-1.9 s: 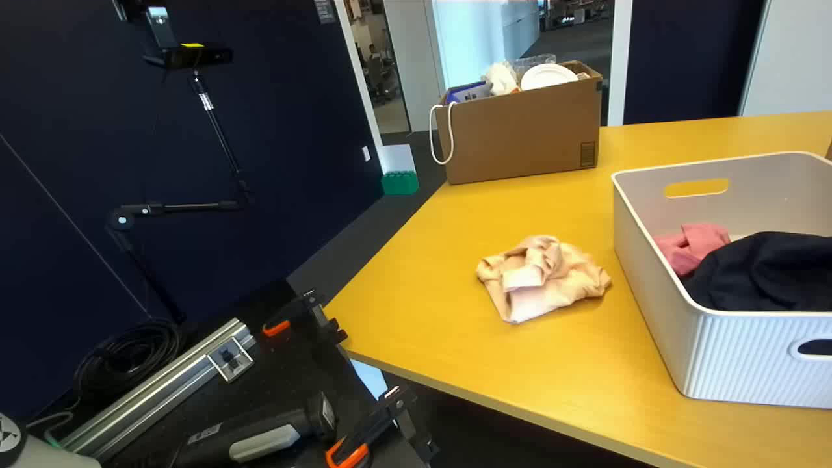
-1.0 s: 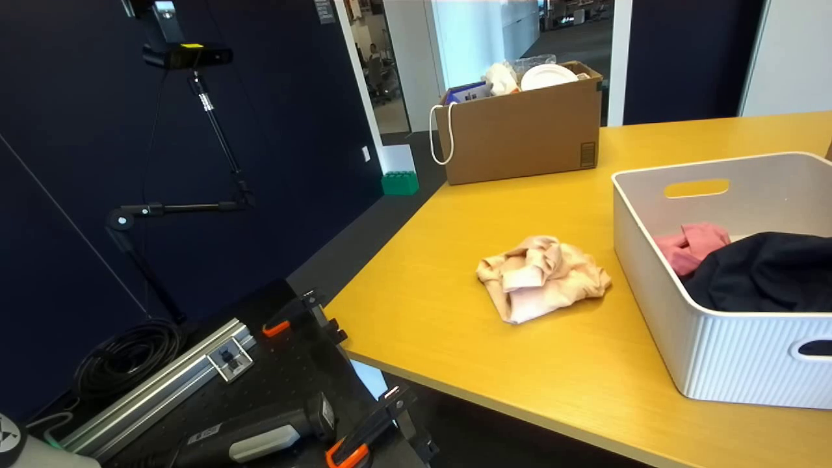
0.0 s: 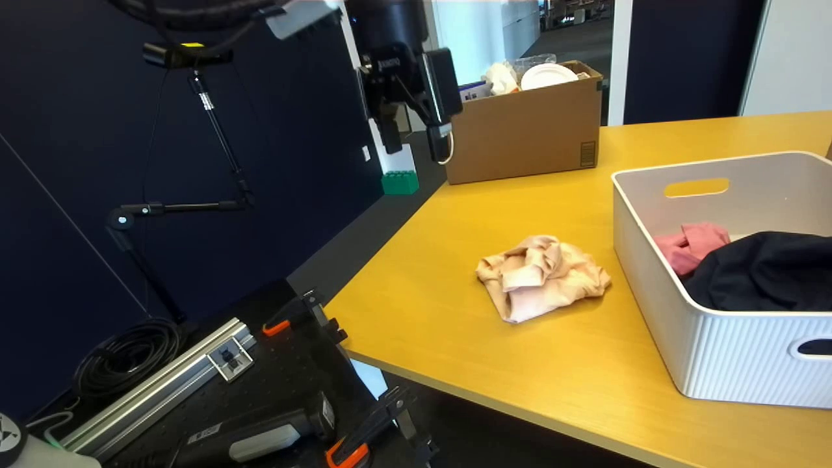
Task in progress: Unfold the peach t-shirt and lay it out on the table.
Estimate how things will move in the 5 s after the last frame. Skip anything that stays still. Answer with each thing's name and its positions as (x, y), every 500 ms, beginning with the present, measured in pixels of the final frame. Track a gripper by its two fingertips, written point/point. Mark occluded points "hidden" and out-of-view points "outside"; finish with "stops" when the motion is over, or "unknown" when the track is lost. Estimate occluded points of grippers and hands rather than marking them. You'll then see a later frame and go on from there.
gripper: (443, 159)/(399, 153) (517, 243)/(465, 231) (569, 241)/(512, 232) (576, 241)/(520, 233) (579, 236)/(529, 232) (539, 243)/(496, 237) (550, 269)/(503, 262) (574, 276)/(525, 271) (579, 271)/(538, 268) (576, 279)/(555, 277) (585, 276)/(550, 274)

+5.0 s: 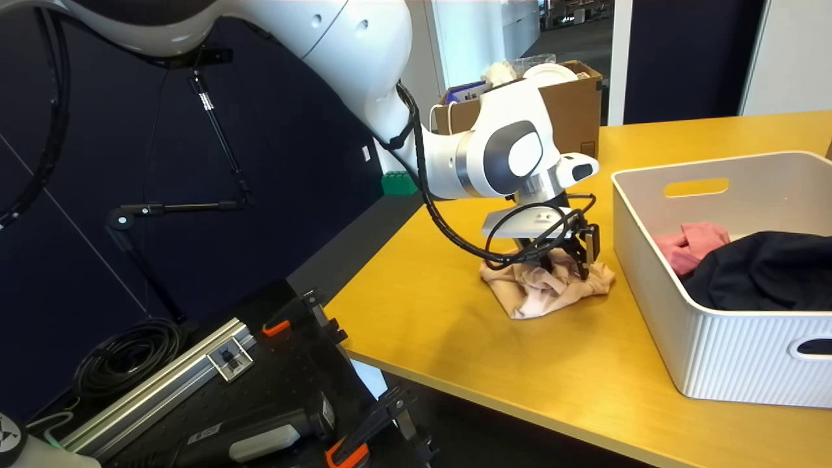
peach t-shirt: (546, 279) (553, 278) (556, 268) (558, 252) (554, 214) (548, 150) (527, 126) (505, 106) (501, 137) (500, 176) (493, 194)
gripper: (585, 276)/(550, 274) (571, 269)/(565, 269) (573, 231)/(569, 231) (561, 191)/(557, 191) (556, 134)/(552, 135) (570, 42)/(565, 44) (585, 7)/(581, 10) outside (492, 34)/(489, 34) (460, 115)/(458, 115) (441, 131)/(439, 131)

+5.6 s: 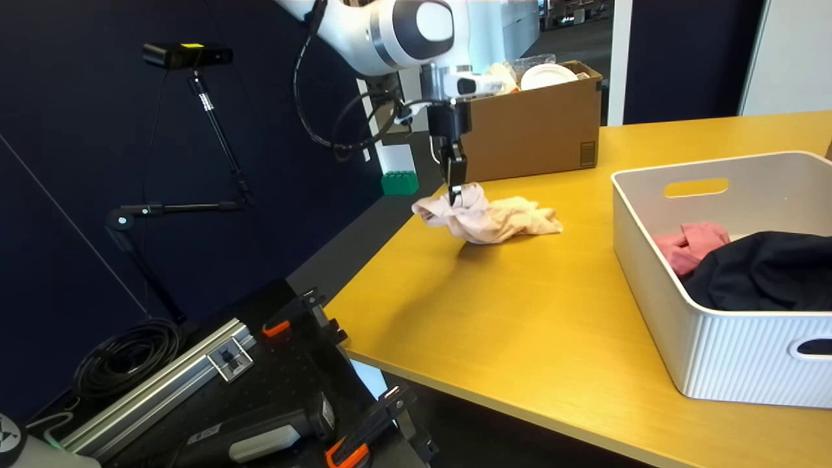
peach t-shirt: (485, 216) (494, 266) (495, 300) (495, 300) (495, 300) (495, 300) (495, 300) (495, 300) (495, 299) (492, 292) (489, 285)
gripper: (458, 205)/(457, 204) (462, 306)/(462, 304) (484, 345)/(484, 332) (513, 313)/(499, 285) (562, 243)/(521, 230) (550, 205)/(506, 205) (516, 213)/(476, 218) (515, 224)/(475, 229) (508, 236)/(483, 239) (498, 237)/(496, 237) (492, 220)/(490, 220)

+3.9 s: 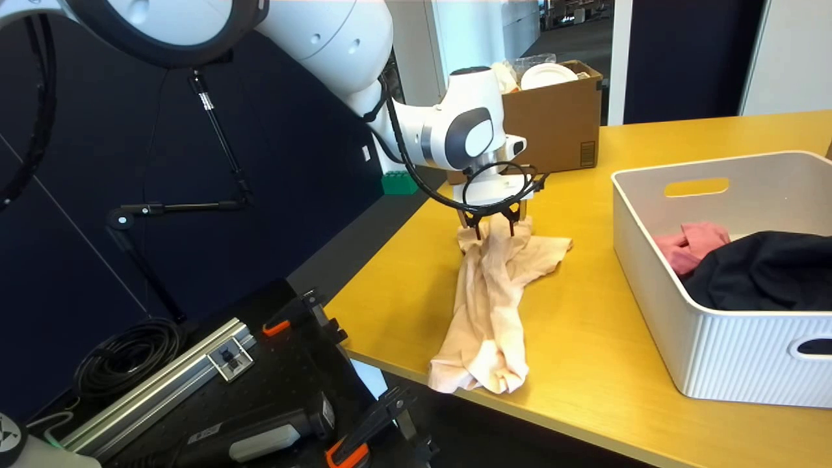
peach t-shirt: (495, 300) (493, 294) (490, 287) (487, 280) (476, 275) (465, 270) (456, 265) stops
gripper: (511, 234)/(480, 238) (501, 237)/(493, 238) (496, 228)/(496, 228) (456, 204)/(455, 204) (415, 195)/(414, 195) (396, 207)/(396, 207) (401, 205)/(387, 204) (443, 201)/(409, 197) (479, 217)/(441, 211) (478, 211)/(439, 206) (424, 222)/(387, 221)

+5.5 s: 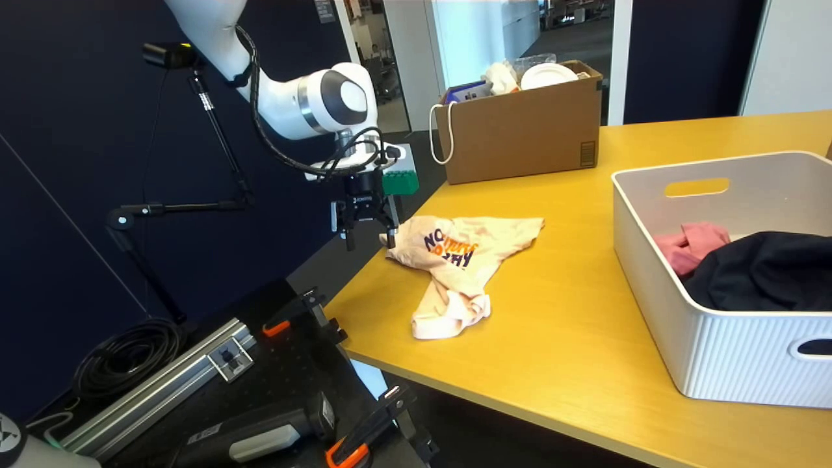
peach t-shirt: (456, 265) (456, 265) (456, 265) (456, 265) (456, 265) (456, 265) (452, 266) (443, 266) (437, 264) (430, 263) (423, 263)
gripper: (391, 247)/(354, 250) (411, 284)/(370, 291) (463, 262)/(418, 273) (486, 272)/(441, 281) (493, 273)/(450, 283) (476, 280)/(452, 285) (445, 287)/(441, 288) (415, 280)/(412, 281) (394, 248)/(391, 249) (356, 232)/(353, 233) (345, 231)/(326, 233)

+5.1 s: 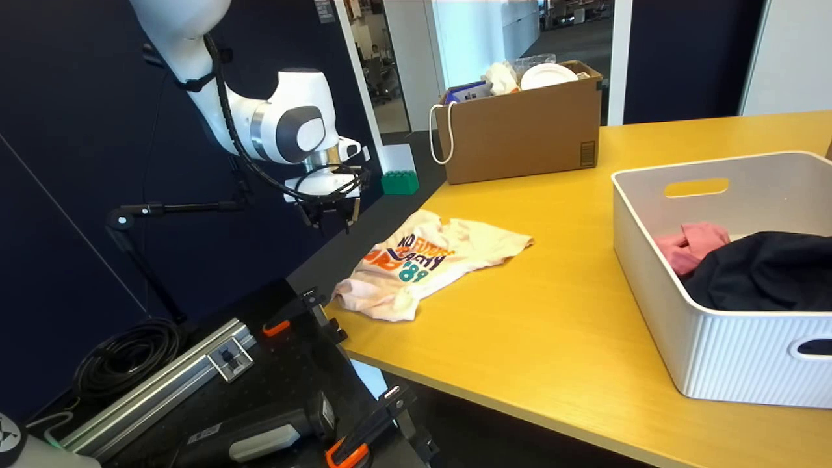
peach t-shirt: (422, 263) (422, 263) (422, 263) (422, 263) (422, 263) (422, 264) (425, 270) (436, 283) (449, 297) (462, 306) (462, 306)
gripper: (347, 231)/(325, 234) (369, 246)/(330, 244) (396, 263)/(358, 255) (418, 280)/(383, 268) (420, 285)/(387, 275) (420, 290)/(388, 281) (433, 300)/(400, 290) (464, 314)/(429, 303) (491, 341)/(454, 325) (513, 337)/(473, 320) (528, 288)/(486, 277)

